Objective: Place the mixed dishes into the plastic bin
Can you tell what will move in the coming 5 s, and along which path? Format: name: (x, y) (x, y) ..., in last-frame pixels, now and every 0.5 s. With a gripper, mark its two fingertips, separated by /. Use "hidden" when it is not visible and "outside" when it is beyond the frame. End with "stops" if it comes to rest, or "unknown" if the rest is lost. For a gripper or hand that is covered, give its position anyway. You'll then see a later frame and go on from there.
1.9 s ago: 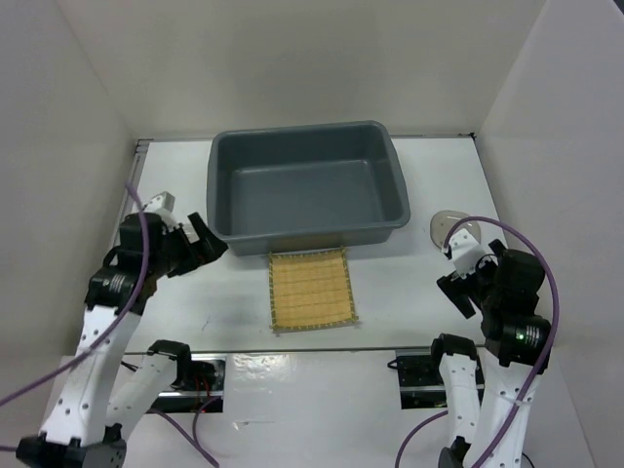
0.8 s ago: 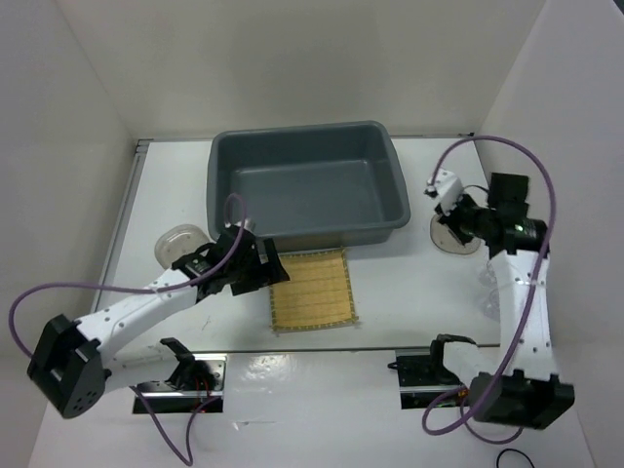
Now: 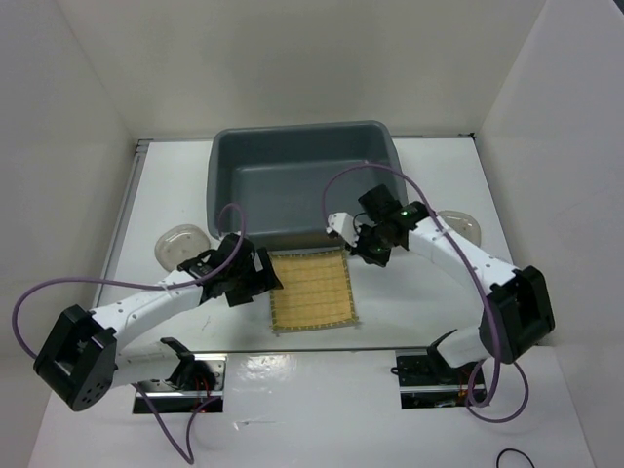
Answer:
gray plastic bin: (306, 184) (305, 181) (305, 180) (304, 178) (304, 176) (304, 174) (306, 170) stops
yellow woven bamboo tray: (312, 291) (312, 291) (312, 289) (314, 287) (332, 292) (353, 300) (353, 301) (364, 300) (376, 300) stops
robot's left gripper: (253, 298)/(281, 286) (256, 296)/(282, 282) (270, 289)/(294, 276) (277, 284)/(283, 282) (285, 287)/(289, 285) (289, 278)/(289, 278) (295, 291)/(296, 291) (299, 283)/(307, 282) (299, 277)/(302, 276) (307, 282)/(323, 273) (325, 300)/(343, 283)
robot's right gripper: (367, 263)/(367, 263) (336, 290)/(336, 290) (336, 288)/(336, 288) (337, 286)/(337, 286) (334, 286)/(334, 286) (365, 257)/(365, 257) (390, 280)/(390, 280) (402, 282)/(402, 282) (402, 276)/(402, 276) stops

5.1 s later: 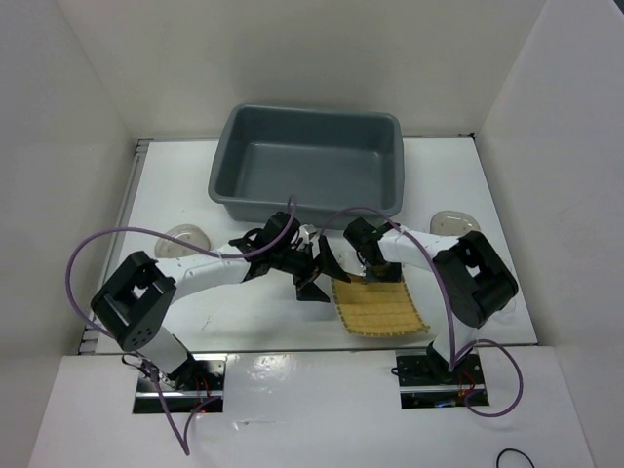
yellow woven bamboo tray: (377, 301) (377, 302) (377, 302) (380, 303) (385, 304) (376, 314) (366, 318) (362, 294) (356, 225) (352, 177) (350, 142)
robot's left gripper: (330, 299)/(349, 281) (327, 312)/(350, 294) (328, 325)/(353, 309) (347, 328)/(369, 309) (357, 322)/(357, 322) (354, 318)/(354, 318) (338, 323)/(338, 323) (341, 303)/(341, 303) (328, 228)/(328, 228) (319, 173)/(319, 173) (325, 142)/(325, 142)
robot's right gripper: (398, 278)/(398, 278) (395, 279)/(395, 279) (395, 279)/(395, 279) (394, 278)/(394, 278) (397, 274)/(397, 274) (391, 257)/(391, 257) (435, 244)/(435, 244) (446, 248)/(446, 248) (467, 244)/(467, 244) (472, 241)/(487, 240) (470, 242)/(482, 242)

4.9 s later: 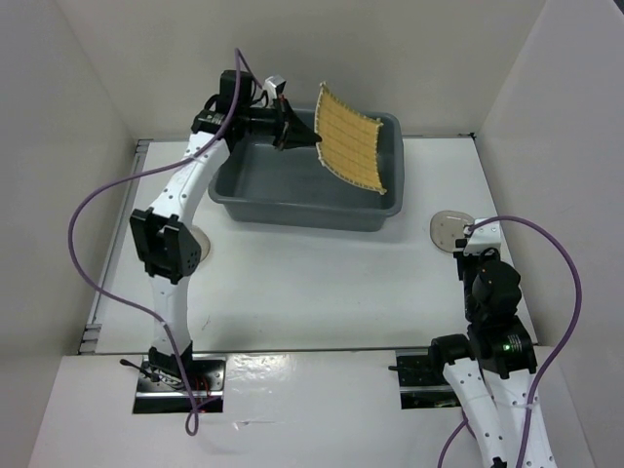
yellow woven bamboo tray: (349, 139) (354, 159) (349, 171) (343, 181) stops
smoky translucent plate: (455, 232) (455, 232) (455, 232) (455, 232) (455, 232) (455, 232) (455, 232) (456, 232) (461, 228) (470, 211) (402, 179)
robot's left gripper: (321, 141)/(321, 141) (330, 154)/(330, 154) (322, 175)/(322, 175) (302, 199)/(313, 189) (300, 189)/(320, 169) (247, 210)/(280, 196) (217, 258)/(249, 242) (208, 259)/(240, 243) (207, 259)/(239, 242) (205, 257)/(237, 241) (193, 257)/(228, 243)
robot's right gripper: (469, 243)/(482, 242) (469, 241)/(482, 241) (466, 242)/(480, 241) (454, 243)/(490, 241) (452, 244)/(493, 241) (447, 260)/(480, 247) (442, 261)/(464, 245) (430, 257)/(447, 243) (439, 239)/(439, 239) (446, 222)/(446, 222) (372, 147)/(372, 147)

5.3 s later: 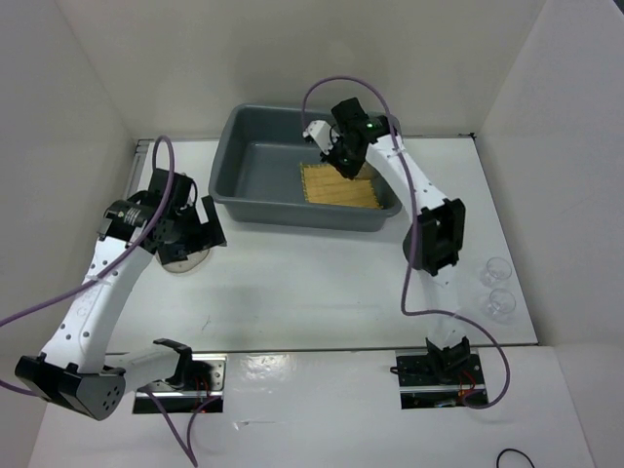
smoky translucent plate: (361, 159) (347, 154) (344, 173) (341, 180) stops
smoky translucent plate: (182, 248) (182, 248) (182, 248) (182, 248) (182, 248) (182, 248) (181, 244) (167, 197) (177, 150) (275, 132) (329, 150)
robot's left gripper: (187, 256)/(223, 242) (192, 259)/(226, 244) (189, 257)/(222, 242) (167, 243)/(198, 223) (161, 271)/(178, 243) (157, 278)/(171, 250) (169, 269)/(176, 251) (173, 252)/(173, 252) (165, 181)/(165, 181) (269, 116)/(269, 116) (318, 172)/(318, 172)
robot's right gripper: (344, 175)/(344, 175) (329, 172)/(329, 172) (329, 188)/(331, 184) (330, 171)/(339, 158) (397, 165)/(420, 141) (408, 208)/(429, 186) (416, 227)/(435, 205) (428, 259)/(452, 233) (452, 246)/(487, 239) (445, 242)/(481, 237) (445, 239)/(481, 235)

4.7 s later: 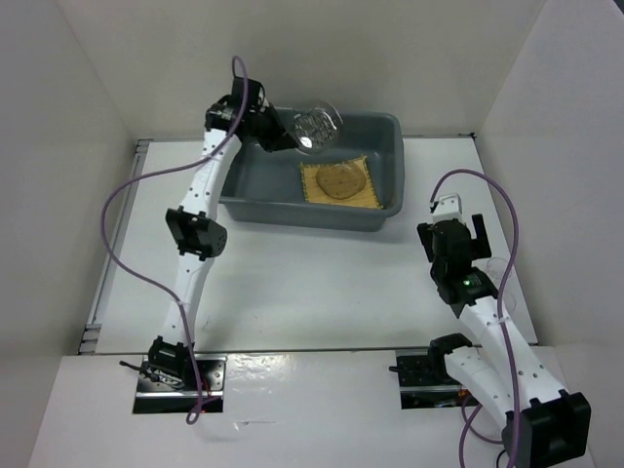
gray plastic bin: (307, 167) (307, 167) (307, 167) (307, 167) (307, 167) (309, 178) stops
smoky translucent plate: (314, 127) (338, 165) (342, 177) (341, 178) (341, 179) (339, 185) stops
robot's left gripper: (296, 145)/(296, 145) (326, 181)/(326, 181) (326, 190)/(327, 189) (309, 193)/(329, 176) (266, 179)/(266, 179) (266, 228)/(266, 228) (262, 165)/(284, 158) (208, 203)/(242, 191) (186, 249)/(219, 235) (182, 266)/(215, 252) (173, 264)/(206, 250)
robot's right gripper: (445, 241)/(480, 236) (445, 238)/(482, 234) (445, 238)/(481, 234) (445, 238)/(481, 234) (445, 237)/(482, 234) (445, 237)/(482, 233) (453, 240)/(491, 237) (486, 249)/(523, 242) (481, 265)/(511, 258) (484, 273)/(485, 273) (461, 167)/(462, 167)

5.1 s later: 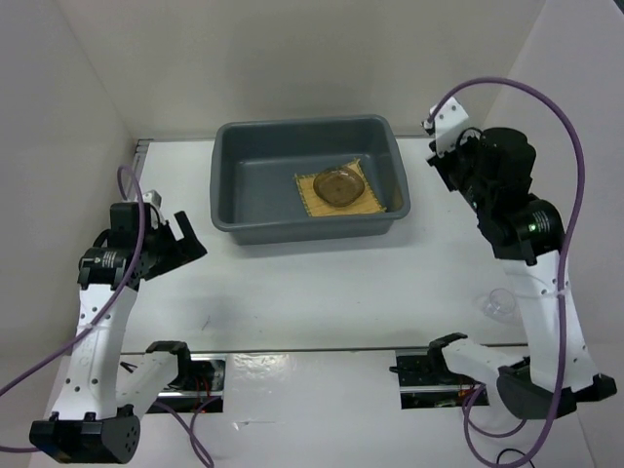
robot's right gripper: (443, 151)/(444, 151) (295, 145)/(295, 145) (273, 192)/(273, 191) (276, 213)/(276, 213) (269, 214)/(278, 196) (341, 167)/(374, 137) (479, 277)/(515, 260) (495, 306)/(530, 295) (477, 308)/(503, 293) (487, 298)/(487, 298) (410, 164)/(411, 163)

